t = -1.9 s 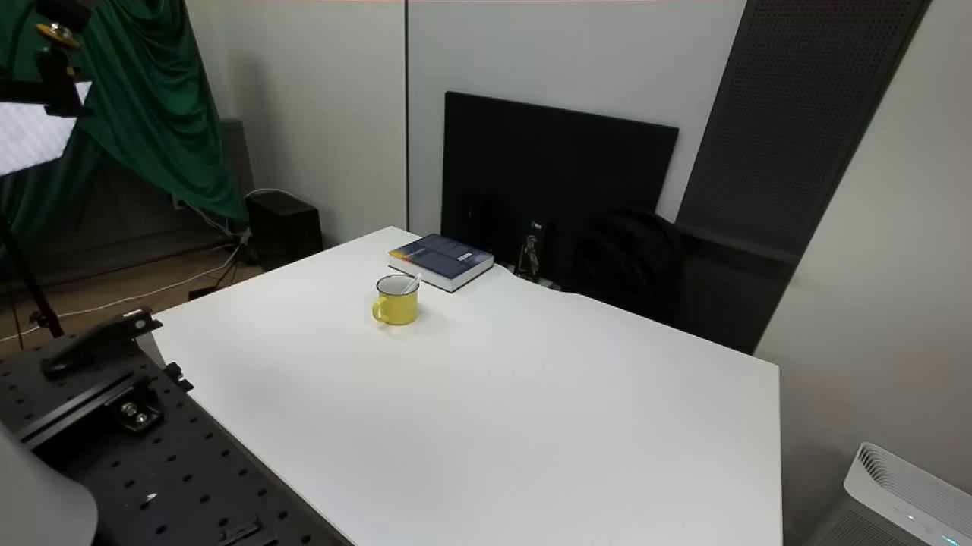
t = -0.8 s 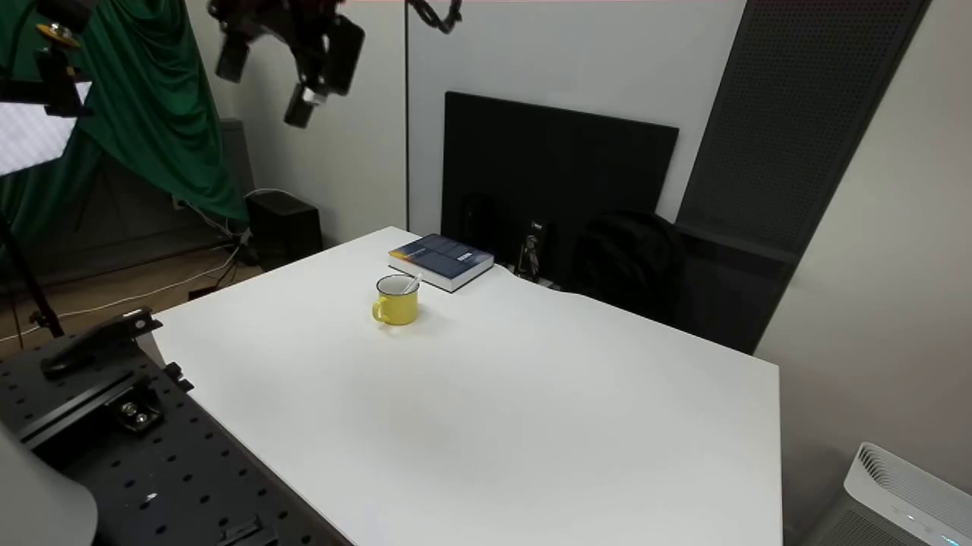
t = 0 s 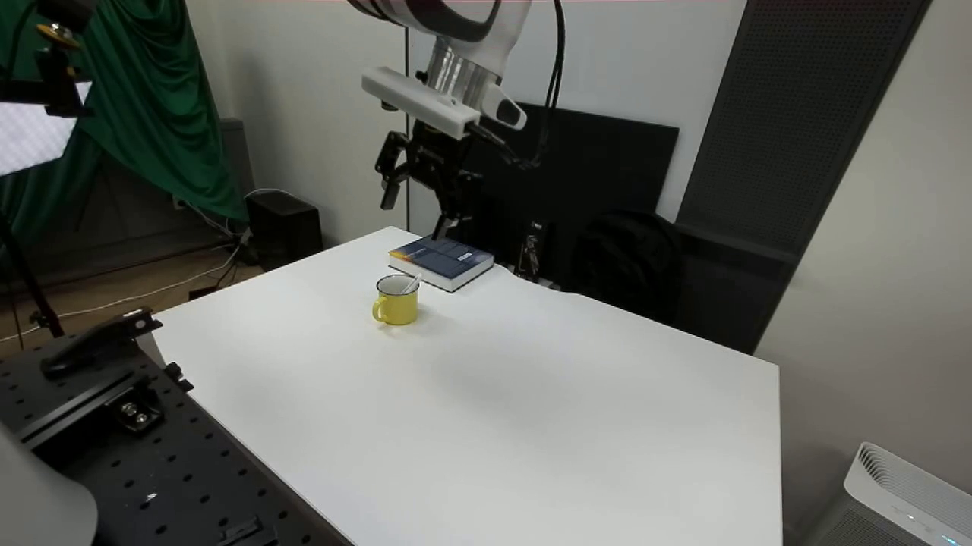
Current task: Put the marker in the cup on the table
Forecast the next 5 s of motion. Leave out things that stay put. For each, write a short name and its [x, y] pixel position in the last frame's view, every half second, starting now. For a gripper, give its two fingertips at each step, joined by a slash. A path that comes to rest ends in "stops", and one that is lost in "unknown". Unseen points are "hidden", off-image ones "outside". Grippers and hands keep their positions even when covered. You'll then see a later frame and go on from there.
gripper: [438, 238]/[391, 210] [446, 248]/[402, 221] [441, 253]/[397, 225] [440, 258]/[399, 234] [457, 266]/[421, 244] [460, 271]/[428, 249] [457, 279]/[426, 256] [457, 279]/[427, 255] [459, 277]/[428, 252] [452, 290]/[421, 264] [446, 286]/[415, 263]

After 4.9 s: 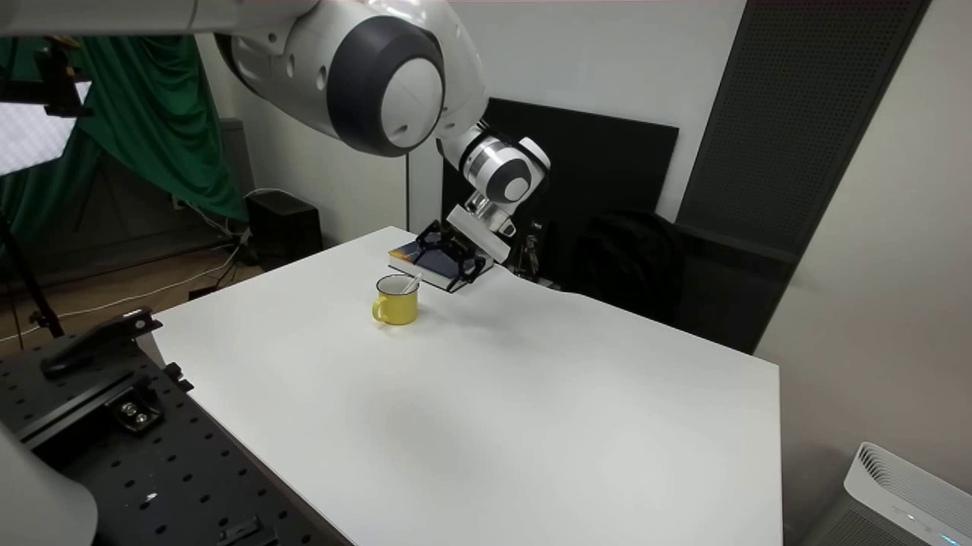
gripper: [448, 288]/[417, 265] [442, 282]/[410, 261] [442, 282]/[411, 261] [447, 282]/[415, 263] [446, 287]/[413, 270] [438, 289]/[405, 275] [433, 288]/[399, 276] [434, 288]/[401, 277] [433, 288]/[402, 278] [421, 289]/[407, 285] [428, 286]/[400, 279]

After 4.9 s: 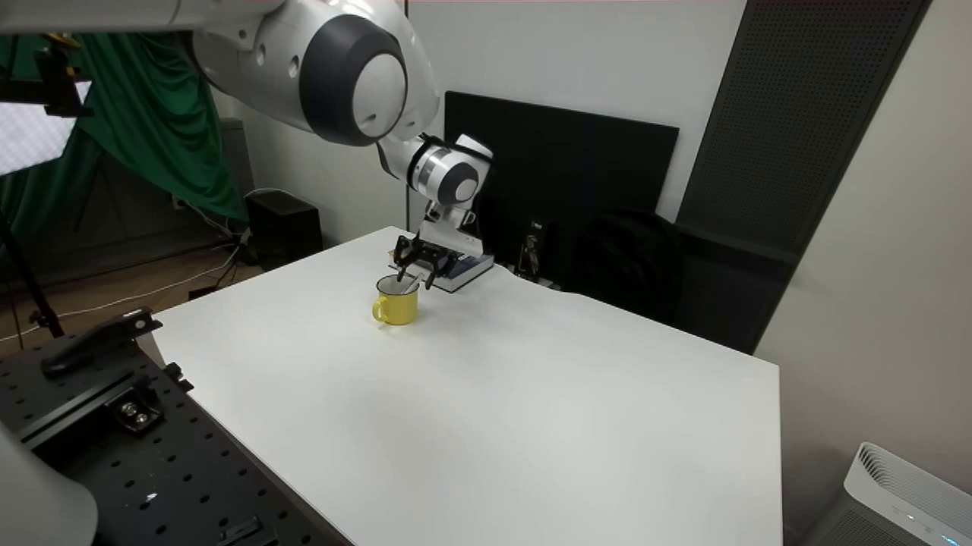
white marker with blue cap: [404, 293] [405, 292] [406, 291] [407, 291] [408, 290] [408, 291] [407, 293] [407, 293] [409, 291] [411, 287] [415, 270]
gripper: [427, 287]/[401, 280] [431, 283]/[399, 275] [422, 286]/[409, 283] [416, 280]/[407, 278] [417, 276]/[409, 275] [433, 278]/[408, 274] [436, 275]/[408, 272] [434, 267]/[399, 265] [424, 273]/[403, 272] [418, 274]/[411, 274] [419, 256]/[412, 255]

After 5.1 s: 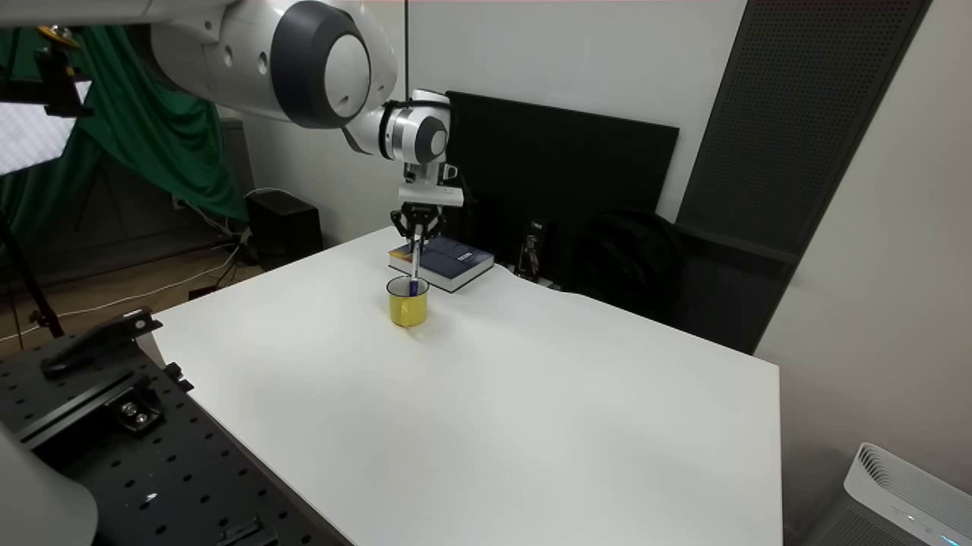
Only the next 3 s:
white marker with blue cap: [416, 264] [432, 260] [445, 255] [490, 290] [520, 323] [521, 347] [522, 370]
gripper: [420, 251]/[413, 251] [437, 249]/[430, 249] [451, 242]/[443, 242] [498, 279]/[490, 279] [527, 310]/[516, 311] [531, 289]/[499, 293] [492, 249]/[458, 247]

